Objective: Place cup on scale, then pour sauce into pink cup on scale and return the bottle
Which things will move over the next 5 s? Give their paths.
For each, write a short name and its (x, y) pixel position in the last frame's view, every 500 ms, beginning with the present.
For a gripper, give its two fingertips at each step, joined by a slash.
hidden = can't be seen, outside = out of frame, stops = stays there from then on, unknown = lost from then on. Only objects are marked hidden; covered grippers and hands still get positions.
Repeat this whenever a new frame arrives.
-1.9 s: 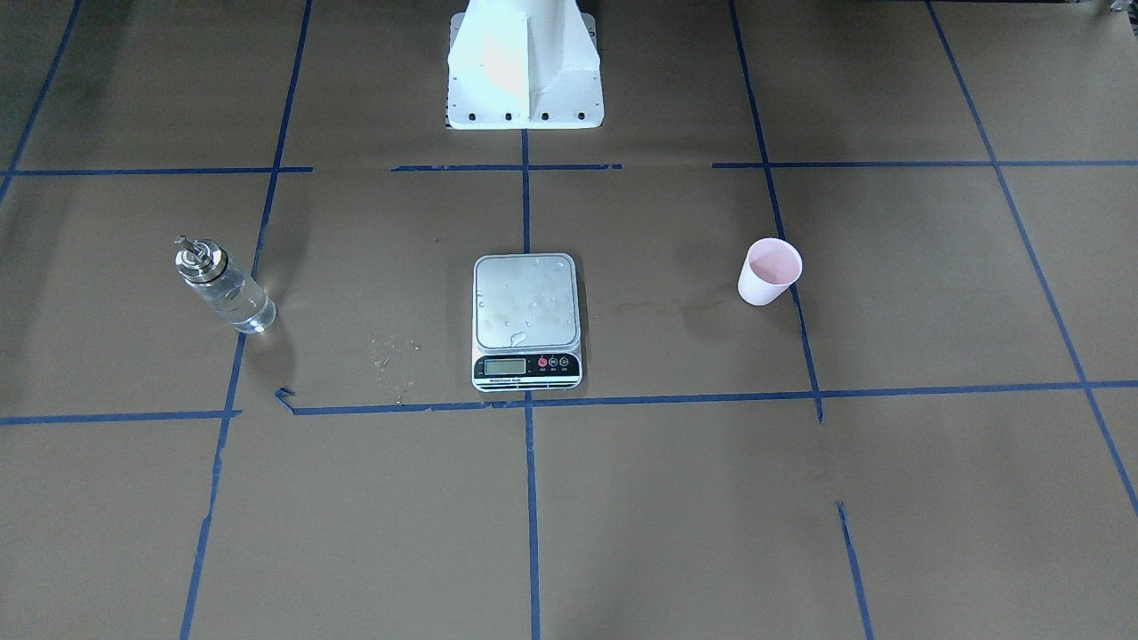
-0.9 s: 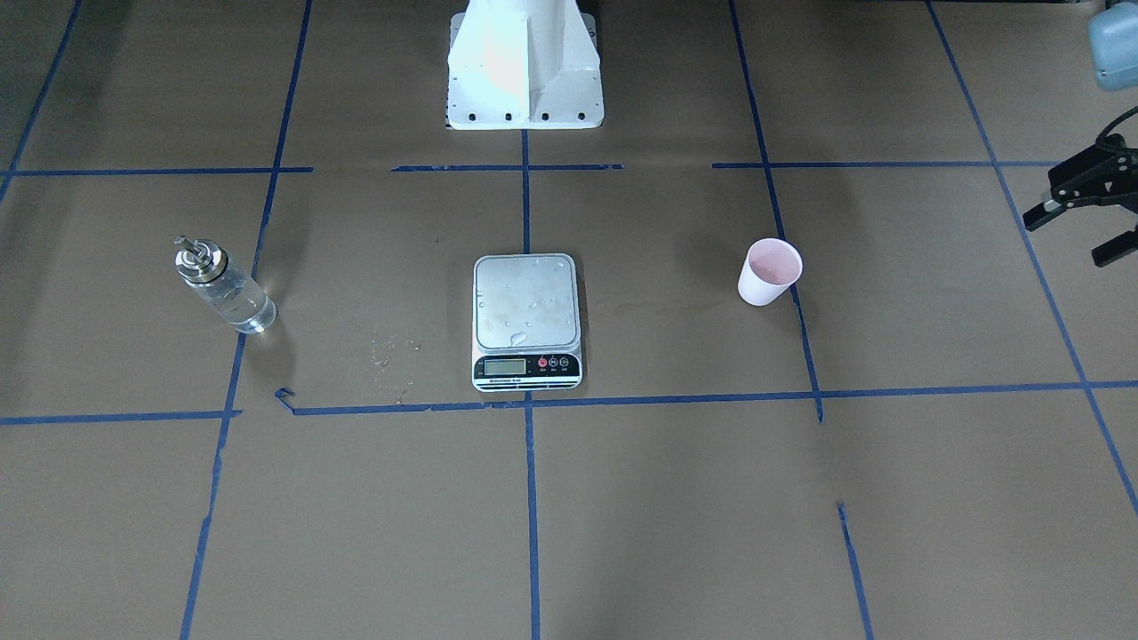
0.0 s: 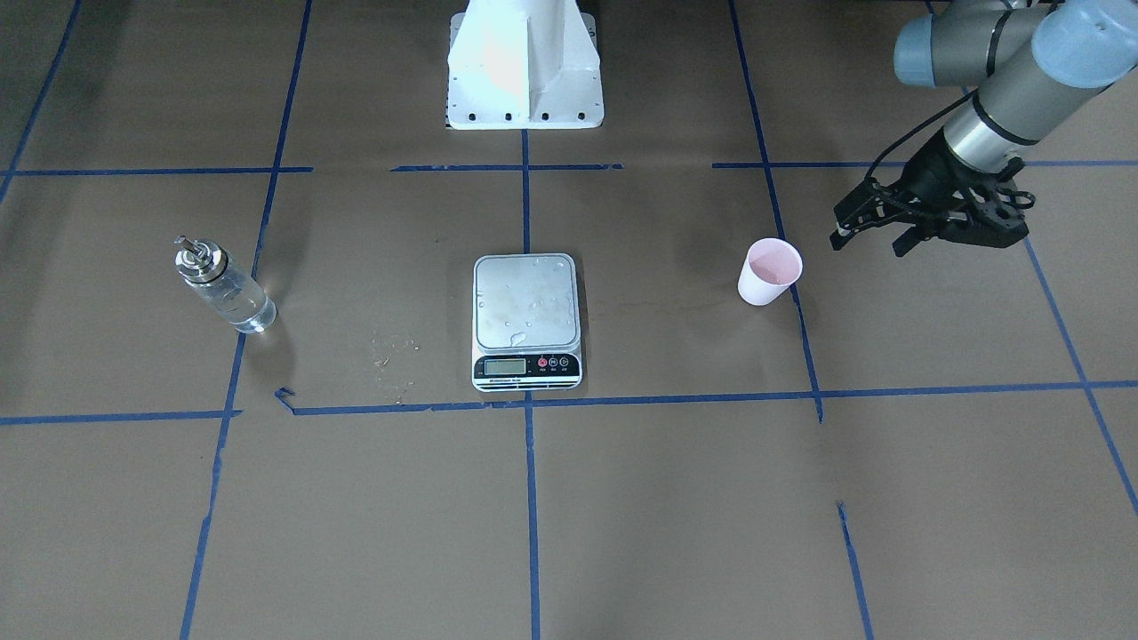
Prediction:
pink cup: (768, 272) (768, 272) (768, 272) (768, 272) (768, 272) (765, 266) (761, 256) (692, 265) (582, 273) (540, 276) (535, 278)
robot's left gripper: (893, 252)/(834, 246) (843, 250)/(789, 249) (827, 258)/(774, 258) (822, 266)/(770, 267) (810, 271)/(770, 271) (788, 270)/(772, 270) (784, 258)/(783, 258) (711, 261)/(709, 261) (583, 265)/(581, 266) (557, 273)/(555, 274) (552, 271)/(549, 273)

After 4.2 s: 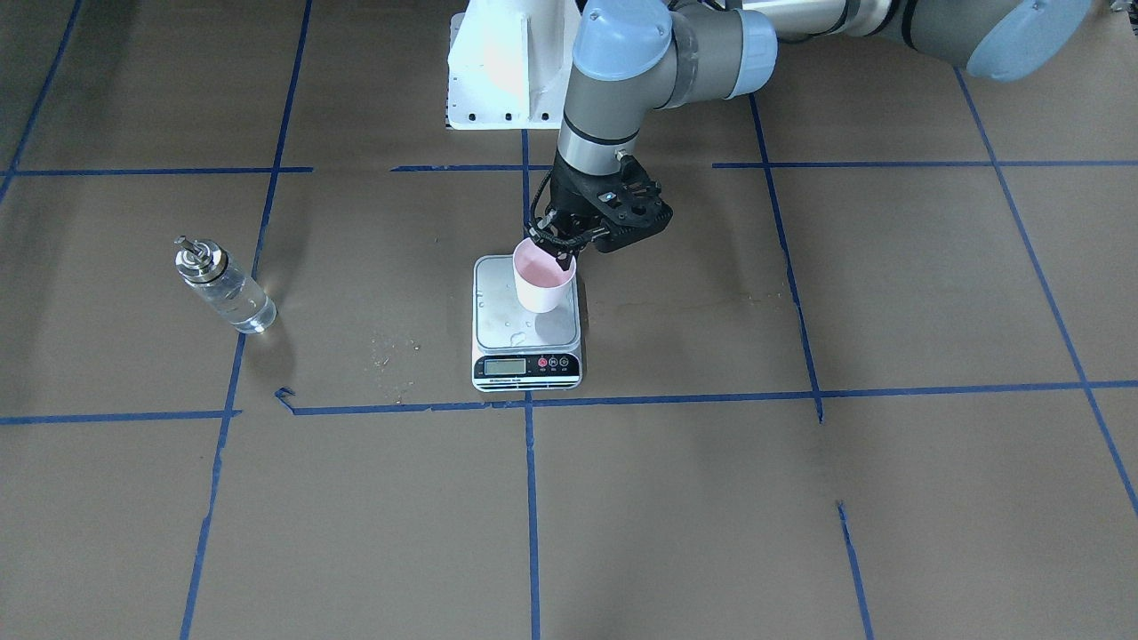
robot's left gripper: (565, 266)/(563, 267) (554, 274)/(552, 274) (559, 266)/(540, 272) (591, 217)/(524, 230) (714, 206)/(639, 215) (922, 226)/(837, 231) (1083, 236)/(987, 238) outside/(1044, 237) outside/(1082, 242) outside/(1101, 246) outside/(1102, 250)
robot's right gripper: outside outside outside outside outside (73, 172)/(6, 174) (182, 151)/(111, 147) (251, 171)/(181, 165) (258, 228)/(191, 222) (268, 263)/(203, 258) (268, 283)/(204, 276)

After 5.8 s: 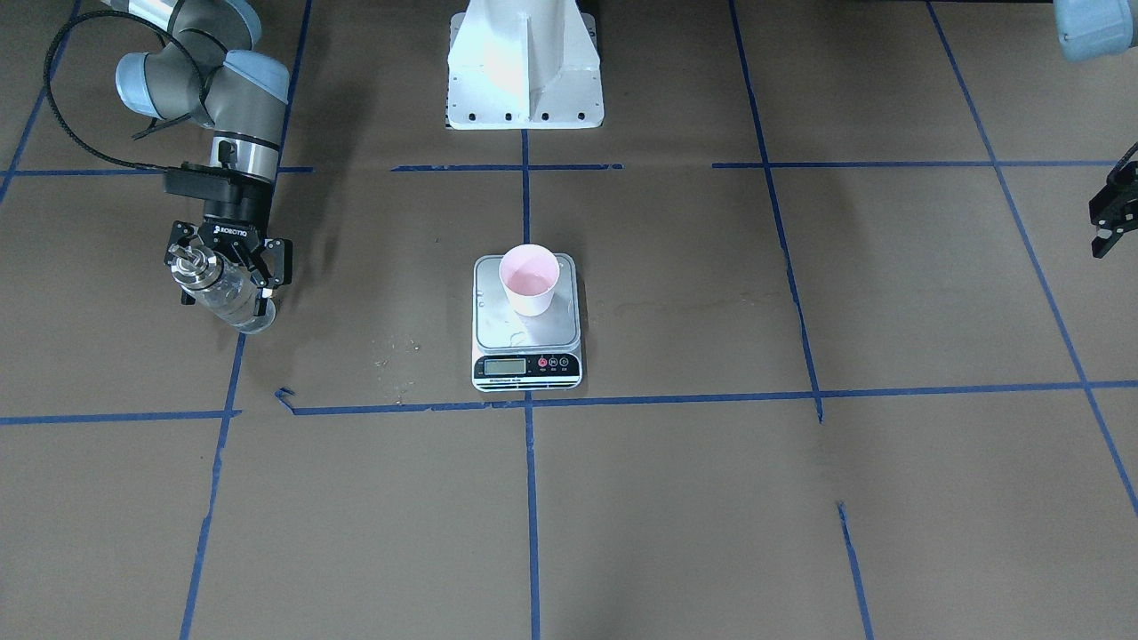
clear glass bottle with metal spout: (222, 290) (235, 288) (247, 286) (299, 273) (348, 262) (388, 256) (395, 270) (402, 285) (405, 283) (406, 276) (407, 269)
robot's left gripper: outside/(1101, 251) outside/(1099, 251) outside/(1101, 251) outside outside outside stops
robot's right gripper: (256, 317)/(191, 306) (257, 327)/(209, 323) (281, 320)/(225, 321) (326, 313)/(267, 315) (383, 285)/(336, 279) (401, 287)/(368, 276) (407, 296)/(385, 282) (403, 317)/(389, 303) (402, 318)/(395, 303) (408, 305)/(406, 287) (397, 301)/(407, 281)

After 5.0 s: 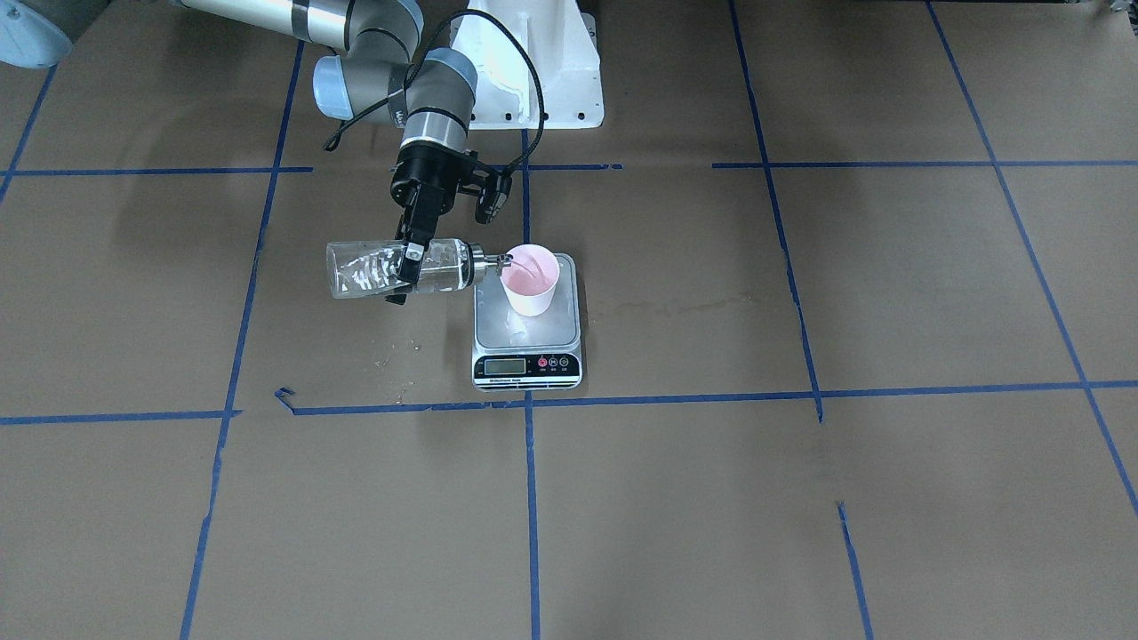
clear glass bottle with metal spout: (407, 268) (409, 267) (410, 271) (410, 277) (383, 282) (331, 289) (283, 295) (248, 301) (219, 306) (213, 307) (207, 308)
robot's right gripper: (396, 301)/(407, 281) (398, 300)/(407, 279) (405, 306)/(401, 285) (412, 310)/(395, 291) (409, 312)/(377, 298) (376, 319)/(330, 313) (305, 328)/(250, 330) (274, 334)/(219, 339) (243, 335)/(191, 339) (222, 340)/(170, 342) (228, 341)/(177, 342)

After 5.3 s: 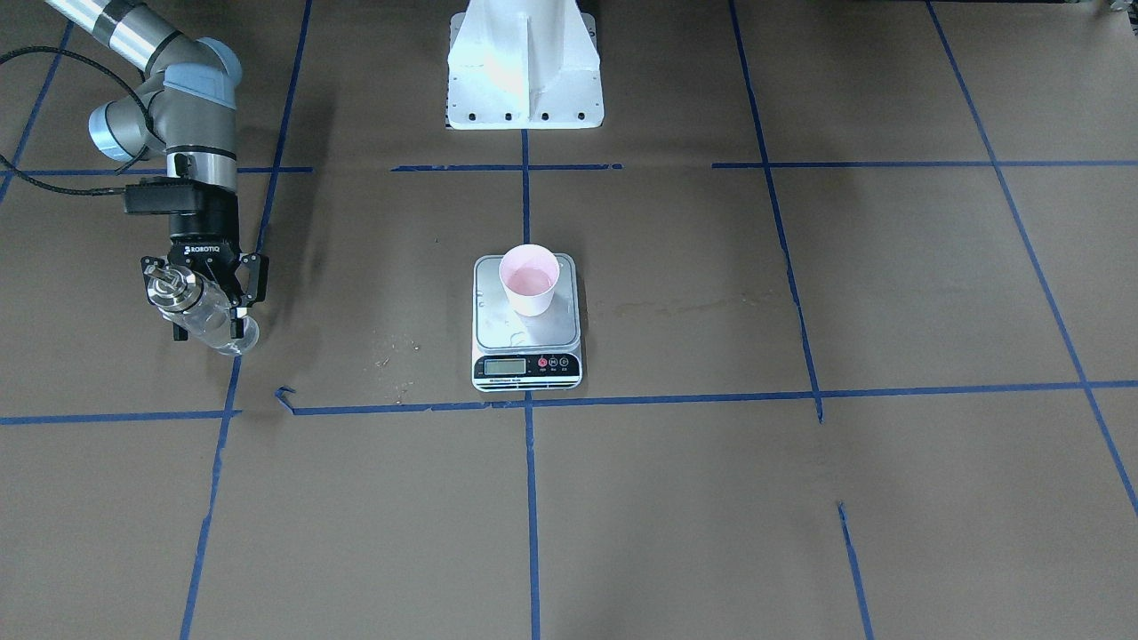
robot's right gripper: (234, 340)/(184, 342) (239, 339)/(189, 341) (243, 338)/(193, 340) (244, 337)/(194, 340) (255, 329)/(185, 333) (263, 316)/(194, 323) (250, 291)/(182, 301) (260, 265)/(194, 274) (250, 198)/(182, 207) (195, 137)/(129, 146) (107, 131)/(33, 145)

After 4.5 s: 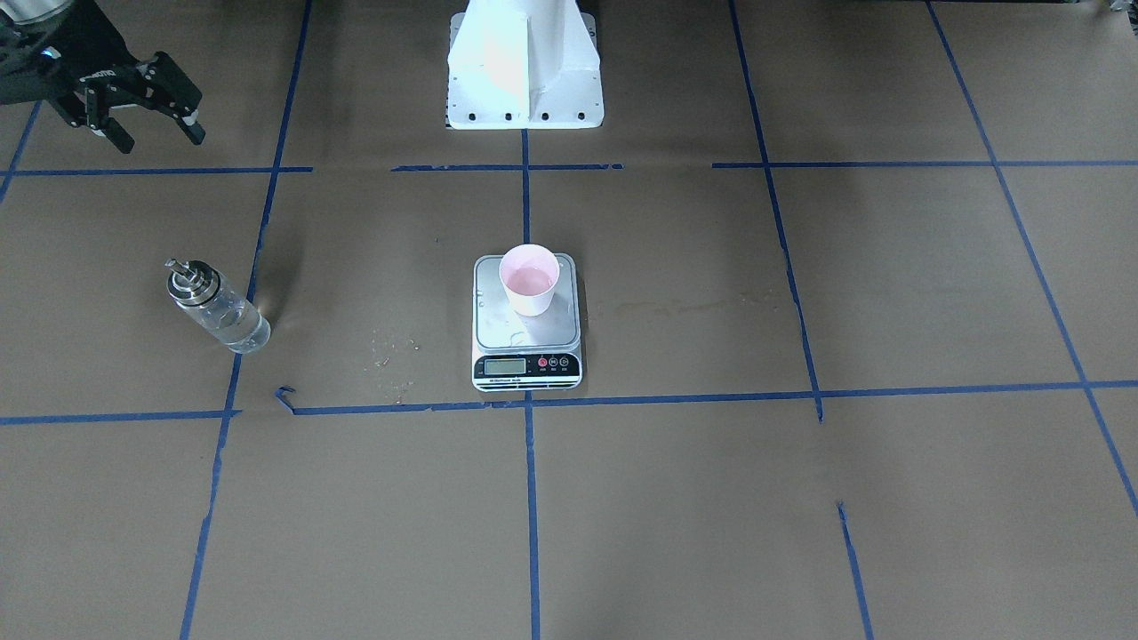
robot's right gripper: (199, 140)/(133, 149) (115, 130)/(42, 143) outside outside outside outside outside stops

